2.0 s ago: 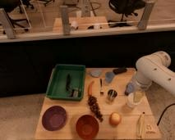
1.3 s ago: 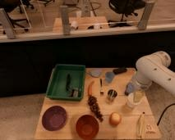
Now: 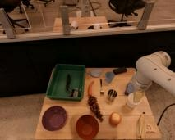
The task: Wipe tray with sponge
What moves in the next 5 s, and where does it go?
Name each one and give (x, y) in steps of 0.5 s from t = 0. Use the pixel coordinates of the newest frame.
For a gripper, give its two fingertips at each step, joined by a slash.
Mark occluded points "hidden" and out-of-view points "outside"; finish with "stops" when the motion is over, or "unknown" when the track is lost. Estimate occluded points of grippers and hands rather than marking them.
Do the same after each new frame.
robot's right gripper: (135, 101)/(130, 81) (136, 101)/(130, 81) (141, 94)/(131, 76) (142, 87)/(129, 71) (143, 84)/(128, 72) (142, 87)/(127, 76) (140, 94)/(125, 83) (139, 95)/(124, 86) (139, 96)/(123, 87) (139, 96)/(123, 87) (137, 96)/(125, 89)

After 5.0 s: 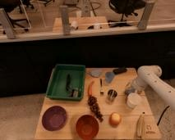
blue sponge: (130, 89) (131, 89) (132, 86) (131, 81) (124, 76) (109, 71) (104, 70) (103, 70) (93, 71) (78, 72) (68, 73)
robot's right gripper: (137, 96)/(125, 89) (132, 93)/(129, 92) (132, 90)/(131, 89) (134, 84)/(133, 83) (125, 80)/(124, 79) (111, 75)/(110, 75) (104, 74)/(103, 73) (104, 74)/(103, 73) (98, 74)/(97, 74) (80, 76)/(79, 75) (70, 76)/(69, 76)

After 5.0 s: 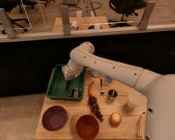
blue sponge: (68, 73) (69, 73) (73, 75) (74, 76) (73, 77) (73, 78) (73, 79) (72, 79) (69, 79) (71, 80) (75, 80)
robot's right gripper: (70, 76)/(69, 76) (70, 76)/(69, 76) (73, 78)/(72, 78) (74, 78)/(73, 78) (73, 79)/(72, 79) (72, 80)/(71, 80) (72, 80)/(71, 80) (72, 81)/(71, 81) (68, 81)/(67, 81) (69, 82)/(68, 82) (74, 82)/(73, 82)

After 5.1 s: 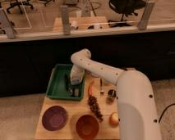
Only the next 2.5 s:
blue sponge: (76, 80) (74, 79) (71, 78) (70, 77) (73, 77) (76, 77)
robot's right gripper: (75, 81)/(74, 81) (74, 78)/(73, 78) (70, 77)/(69, 77) (69, 80)/(68, 79) (71, 82)/(70, 82) (76, 80)/(75, 80)

